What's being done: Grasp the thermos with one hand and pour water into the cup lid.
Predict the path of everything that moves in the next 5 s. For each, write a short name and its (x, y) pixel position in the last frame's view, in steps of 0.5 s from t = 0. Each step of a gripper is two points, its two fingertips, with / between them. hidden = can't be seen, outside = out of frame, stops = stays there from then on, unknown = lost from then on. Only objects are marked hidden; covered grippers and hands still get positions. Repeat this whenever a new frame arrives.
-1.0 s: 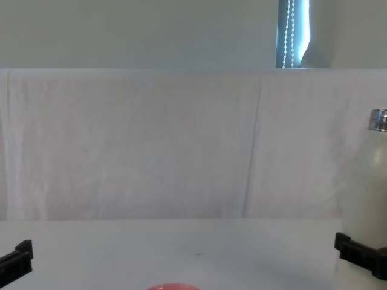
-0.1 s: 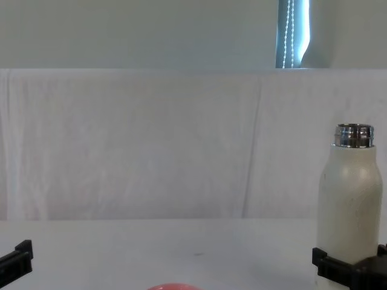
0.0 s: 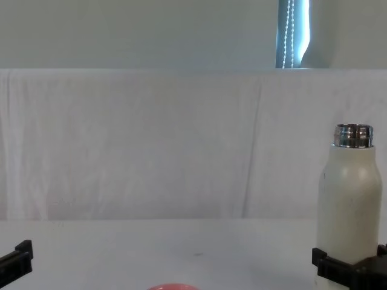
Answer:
right gripper: (315, 256)/(380, 252) (314, 257)/(380, 253) (315, 258)/(381, 254) (324, 259)/(383, 252) (332, 260)/(385, 251) (342, 259)/(386, 250) (359, 255)/(386, 247) (357, 254)/(386, 246) (343, 254)/(386, 246) (337, 254)/(386, 246) (336, 254)/(386, 246)

